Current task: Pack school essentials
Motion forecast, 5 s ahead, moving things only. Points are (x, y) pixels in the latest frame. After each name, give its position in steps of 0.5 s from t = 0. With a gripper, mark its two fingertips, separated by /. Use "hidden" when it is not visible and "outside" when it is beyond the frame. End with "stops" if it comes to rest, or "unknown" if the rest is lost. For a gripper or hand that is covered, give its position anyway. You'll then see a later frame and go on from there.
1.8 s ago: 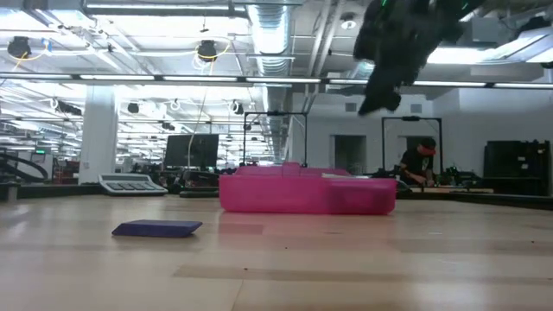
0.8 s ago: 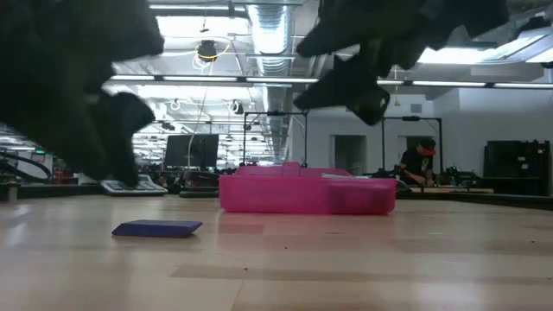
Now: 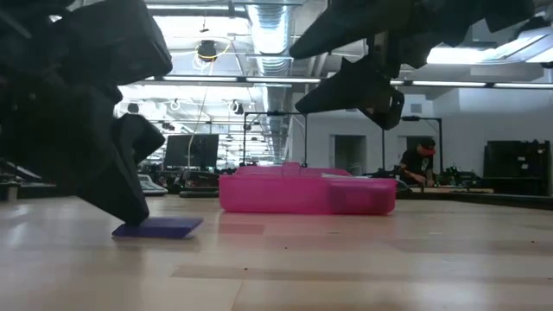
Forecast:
purple eraser: (158, 227) (148, 225) (143, 223) (144, 221) (158, 199) (237, 131) (276, 140) (278, 175) (286, 186) (294, 198) (296, 200)
robot's left gripper: (141, 221)/(141, 221) (96, 241)/(96, 241) (100, 237)/(100, 237) (104, 235)/(104, 235) (112, 231)/(112, 231) (118, 164)/(118, 164) (142, 146)/(142, 146) (158, 148)/(158, 148) (165, 150)/(165, 150) outside outside
robot's right gripper: (292, 46)/(299, 99) (296, 83)/(301, 133) (190, 123)/(216, 159) (125, 218)/(172, 224) (174, 222)/(177, 222) (265, 102)/(265, 103) (289, 138)/(290, 139) (283, 167)/(284, 169) (291, 176)/(294, 180) (320, 35)/(322, 50) outside

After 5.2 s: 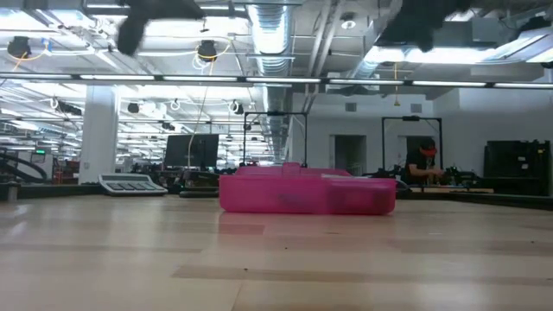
purple eraser: (296, 200) (296, 200) (296, 200) (295, 200) (289, 201) (289, 201) (289, 201) (289, 201) (287, 201) (285, 202) (278, 204)
pink translucent pencil box: (308, 190) (308, 190) (308, 190) (307, 190) (302, 191) (302, 190) (302, 190) (302, 191) (300, 191) (299, 189) (297, 182)
robot's left gripper: (205, 15)/(205, 15) (265, 113)/(265, 113) (258, 150)/(258, 150) (251, 161)/(251, 161) (250, 162)/(250, 162) (250, 162)/(250, 162) (238, 173)/(238, 173) (234, 176)/(234, 176) (231, 179)/(231, 179) (233, 177)/(233, 177) (234, 176)/(234, 176)
robot's right gripper: (375, 34)/(377, 44) (368, 143)/(374, 149) (342, 177)/(348, 184) (317, 175)/(321, 180) (318, 150)/(319, 156) (318, 154)/(320, 155) (318, 183)/(321, 184) (311, 168)/(312, 169) (308, 168)/(309, 169) (311, 182)/(312, 183) (304, 155)/(303, 157)

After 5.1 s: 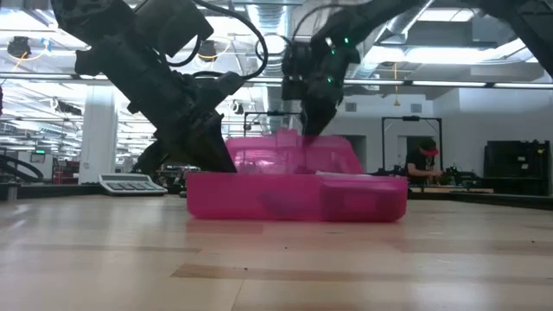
purple eraser: (276, 204) (251, 207) (251, 207) (251, 207) (251, 207) (251, 207) (265, 207) stops
pink translucent pencil box: (296, 181) (280, 165) (278, 157) (276, 153) (275, 172) (273, 192) (289, 190) stops
robot's left gripper: (234, 175)/(234, 175) (235, 173)/(235, 173) (229, 127)/(229, 127) (183, 65)/(183, 65) (174, 63)/(174, 63) (179, 67)/(179, 67) (199, 12)/(199, 12) outside outside outside outside
robot's right gripper: (303, 148)/(301, 151) (308, 121)/(303, 128) (310, 111)/(305, 119) (294, 91)/(288, 102) (286, 149)/(283, 158) (300, 172)/(296, 174) outside/(293, 9) outside outside/(429, 2) (452, 28)/(444, 43) (437, 73)/(430, 87)

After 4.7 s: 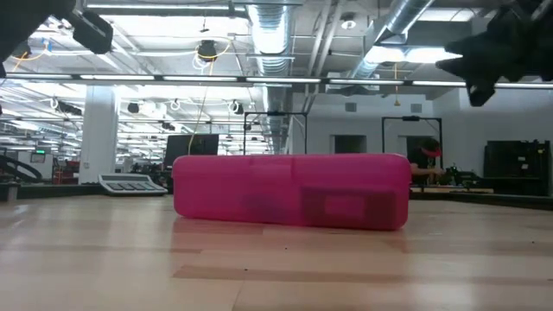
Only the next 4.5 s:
robot's left gripper: outside outside (116, 37)/(116, 37) (119, 54)/(119, 54) stops
robot's right gripper: (446, 46)/(438, 61) (433, 77)/(428, 89) (430, 82)/(426, 94) stops

